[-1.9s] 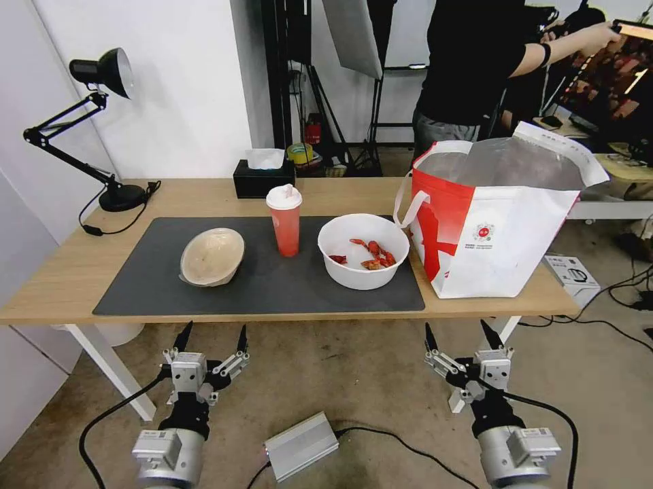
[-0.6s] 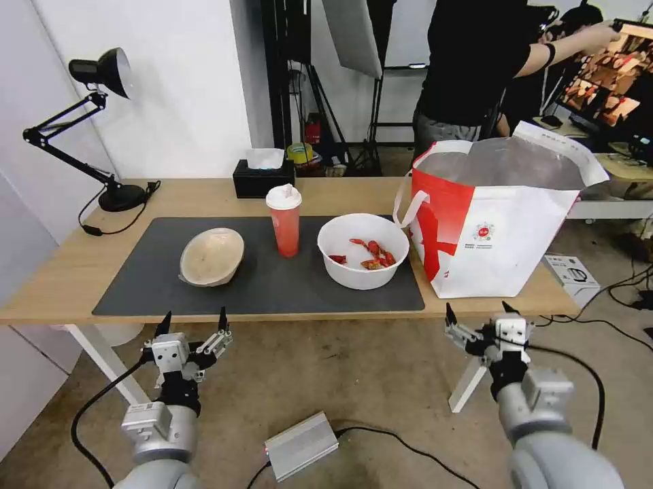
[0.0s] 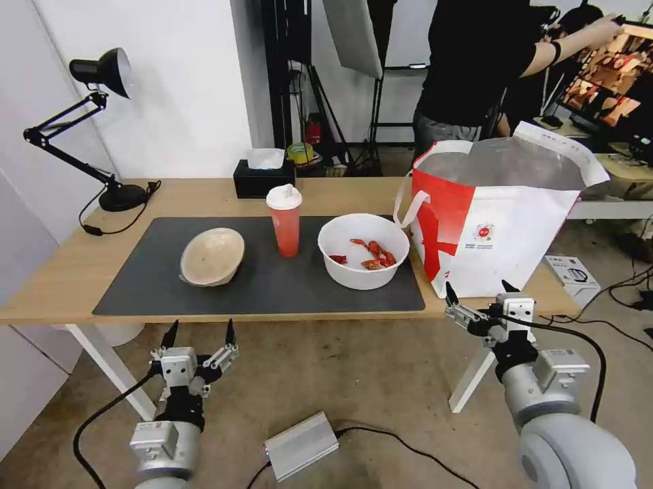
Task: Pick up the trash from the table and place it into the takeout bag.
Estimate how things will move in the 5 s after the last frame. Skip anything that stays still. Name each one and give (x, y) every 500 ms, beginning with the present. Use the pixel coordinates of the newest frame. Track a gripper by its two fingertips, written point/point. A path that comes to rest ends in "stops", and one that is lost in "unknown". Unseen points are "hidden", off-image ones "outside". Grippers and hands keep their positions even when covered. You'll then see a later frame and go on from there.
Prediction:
robot's right gripper: (505, 283)/(448, 284) (471, 258)/(419, 263) (403, 248)/(362, 261) (396, 222)/(357, 245) (386, 210)/(352, 237) (366, 227)/(338, 256) (350, 230)/(324, 260) (345, 235)/(319, 263) (346, 245)/(319, 270) (346, 248)/(319, 272) (354, 251)/(327, 274)

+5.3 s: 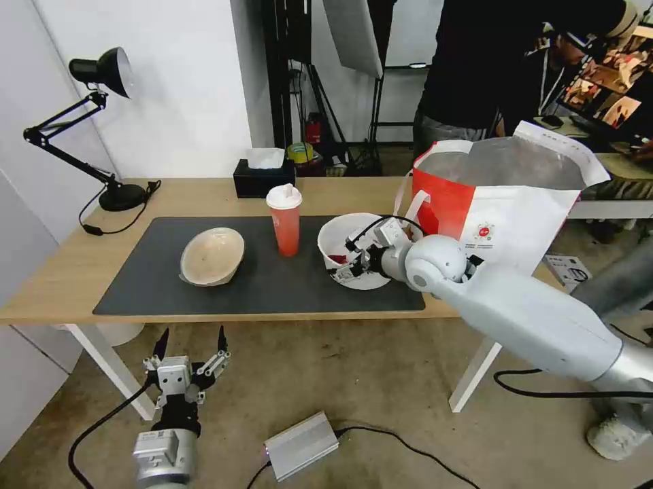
white plastic bowl with food scraps: (363, 251) (368, 249) (373, 248) (374, 248) (372, 248) (368, 250) (348, 249) (337, 245) (337, 232) (348, 201) (369, 146)
robot's right gripper: (356, 251)/(329, 273) (360, 251)/(333, 273) (351, 255)/(333, 270) (341, 261)/(339, 263) (339, 262)/(339, 262) (334, 259)/(334, 259) (308, 260)/(308, 260) (298, 261)/(298, 261) (299, 245)/(298, 245) (301, 222)/(301, 223) (326, 163)/(326, 163)

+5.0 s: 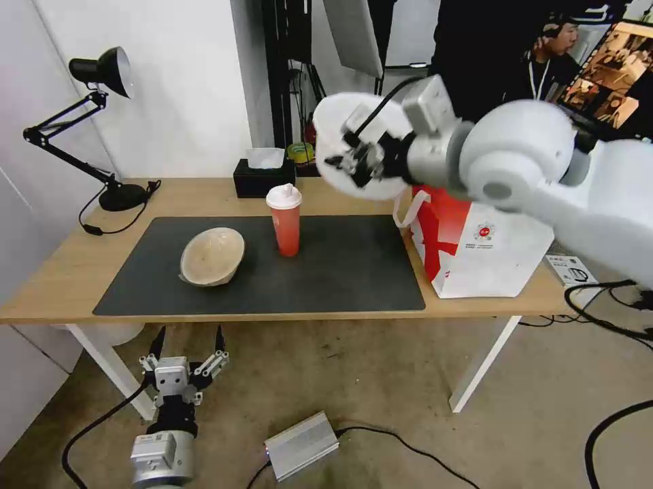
white plastic bowl with food scraps: (369, 146) (422, 114) (459, 111) (480, 127) (490, 138) (496, 144) (500, 151) (500, 159) (498, 161) hidden hidden
robot's right gripper: (326, 163)/(326, 163) (380, 108)/(380, 108) (418, 118)/(417, 118) (440, 135)/(440, 136) (448, 144)/(448, 144) (454, 144)/(454, 144) (458, 159)/(458, 159) (458, 168)/(457, 168) (457, 171)/(457, 171) (467, 166)/(454, 178) (480, 155)/(451, 183)

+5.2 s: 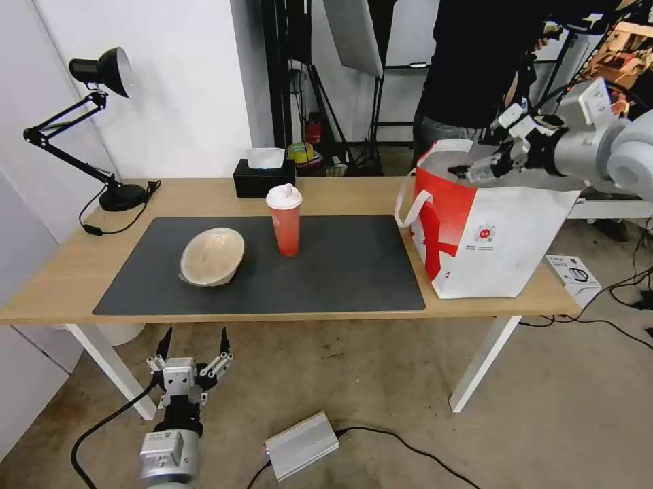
robot's left gripper: (169, 332)/(225, 330) (167, 332)/(224, 330) (165, 334)/(222, 332) (163, 337)/(220, 335) (154, 341)/(212, 337) (157, 344)/(215, 340) (158, 344)/(215, 341) (158, 345)/(215, 342) (158, 345)/(215, 342) (157, 345)/(214, 342) (169, 339)/(224, 338)
robot's right gripper: (482, 144)/(451, 173) (467, 87)/(422, 120) (462, 67)/(408, 98) (547, 51)/(476, 95) (511, 159)/(451, 185) (505, 239)/(447, 253) (492, 293)/(438, 300) (497, 316)/(444, 319) (502, 327)/(450, 328) (482, 307)/(432, 313) (430, 265)/(384, 281)

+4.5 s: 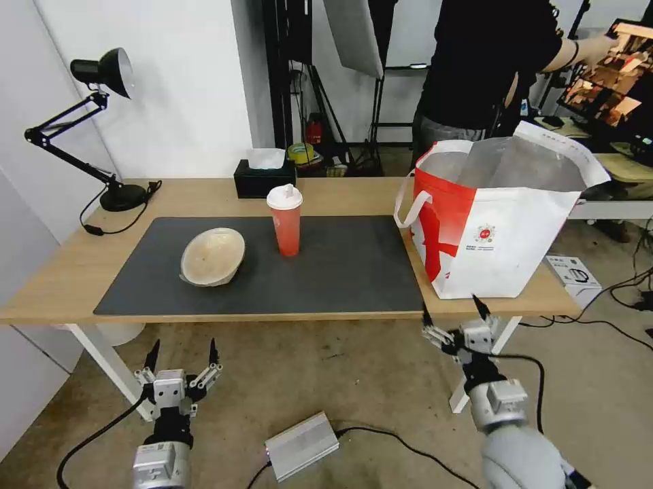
robot's left gripper: (157, 345)/(214, 342) (169, 339)/(224, 338) stops
robot's right gripper: (482, 307)/(432, 313) (430, 265)/(384, 281) (385, 246)/(345, 266) (365, 228)/(329, 245) (343, 222)/(310, 239) (330, 225)/(297, 238) (332, 222)/(300, 231) (322, 218)/(290, 226) (319, 215)/(287, 222) (315, 215)/(284, 223) (310, 221)/(279, 232)

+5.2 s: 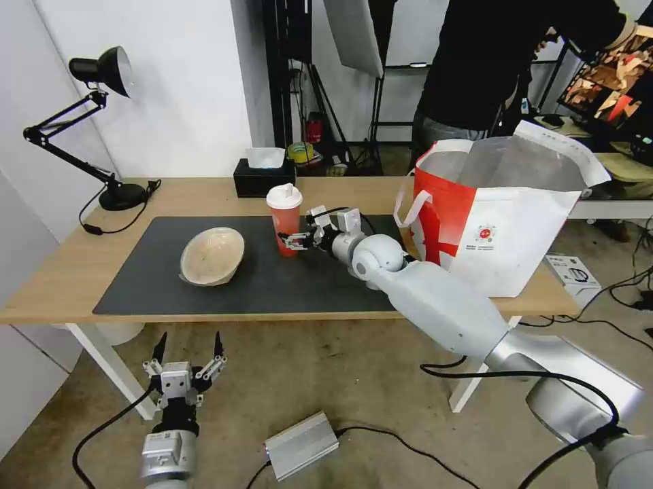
red paper cup with white lid: (286, 219) (286, 219) (286, 219) (286, 219) (286, 219) (289, 220) (293, 216) (296, 207) (302, 147) (337, 85) (396, 62)
robot's right gripper: (310, 222)/(280, 234) (308, 219)/(278, 232) (304, 217)/(274, 229) (300, 212)/(270, 225) (294, 216)/(269, 227) (287, 225)/(278, 229) (291, 225)/(289, 225) (292, 212)/(290, 213) (290, 175)/(288, 176) (322, 98)/(320, 99) (410, 82)/(408, 84)

